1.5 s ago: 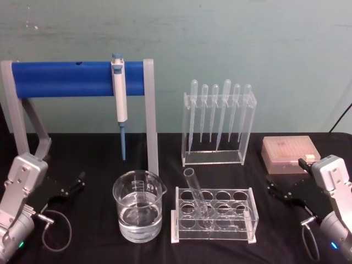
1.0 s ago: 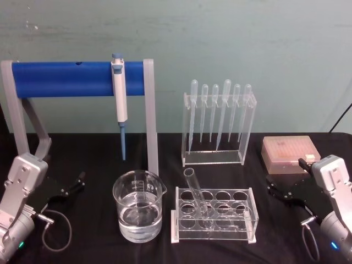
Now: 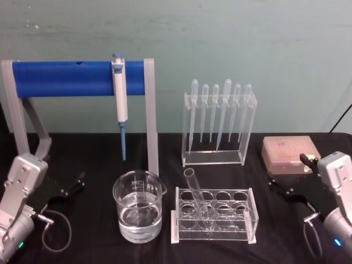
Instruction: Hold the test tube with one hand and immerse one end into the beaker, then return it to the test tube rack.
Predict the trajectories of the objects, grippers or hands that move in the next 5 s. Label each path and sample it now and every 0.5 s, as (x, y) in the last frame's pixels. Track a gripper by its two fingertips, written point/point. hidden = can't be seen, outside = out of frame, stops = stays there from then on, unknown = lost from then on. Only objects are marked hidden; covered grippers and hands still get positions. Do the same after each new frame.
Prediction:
glass test tube: (199, 199) (199, 199) (199, 199) (199, 199) (199, 199) (199, 199) (199, 199) (199, 199) (199, 198) (200, 197) (203, 191)
robot's right gripper: (270, 176)/(301, 159) (264, 173)/(291, 149) (248, 209)/(261, 174) (224, 221)/(231, 184) (207, 217)/(213, 181) (195, 210)/(202, 176) (187, 207)/(194, 174) (186, 208)/(193, 174) (187, 201)/(191, 179) (189, 194)/(191, 186) (193, 188)/(195, 180)

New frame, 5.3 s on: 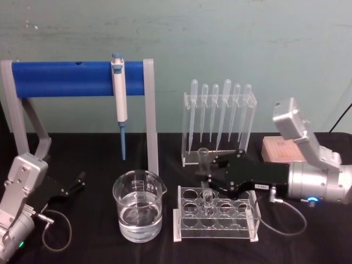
glass test tube: (206, 182) (208, 165) (194, 141) (166, 128) (141, 139) (142, 156) (144, 172) (146, 181) (146, 183) stops
robot's right gripper: (198, 175)/(201, 167) (202, 156)/(206, 148) (187, 131)/(190, 123) (159, 117)/(162, 109) (136, 128)/(139, 120) (136, 147)/(139, 140) (137, 165)/(140, 157) (139, 175)/(142, 167) (141, 178)/(144, 170) (139, 180)/(142, 172) (138, 180)/(141, 173)

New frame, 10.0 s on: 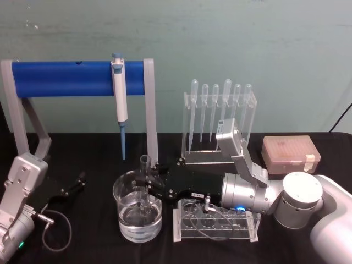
glass test tube: (145, 186) (145, 186) (145, 186) (145, 186) (145, 186) (145, 186) (145, 186) (145, 186) (145, 186) (144, 181) (147, 164)
robot's right gripper: (138, 180)/(141, 172) (138, 180)/(141, 172) (138, 180)/(141, 172) (138, 180)/(141, 172) (138, 180)/(141, 172) (138, 180)/(141, 172) (138, 180)/(141, 172) (138, 180)/(141, 172) (138, 180)/(141, 172) (138, 175)/(141, 168) (139, 158)/(142, 150)

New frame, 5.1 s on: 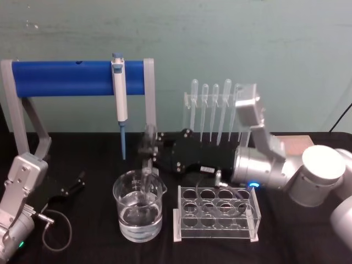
glass test tube: (148, 161) (174, 151) (200, 153) (216, 167) (216, 175) (214, 180) (214, 186) (214, 192) (213, 196) (212, 199) (213, 201)
robot's right gripper: (141, 154)/(144, 145) (164, 132)/(167, 124) (197, 146)/(201, 138) (213, 161)/(216, 153) (211, 168)/(215, 160) (209, 172)/(212, 164) (209, 181)/(213, 174) (210, 186)/(213, 179) (208, 190)/(212, 182) (207, 192)/(210, 184) (205, 193)/(211, 181)

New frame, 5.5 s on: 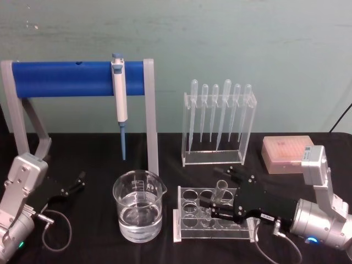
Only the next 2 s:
robot's right gripper: (202, 201)/(214, 174) (200, 202)/(215, 169) (202, 185)/(219, 149) (234, 151)/(261, 128) (245, 158)/(274, 144)

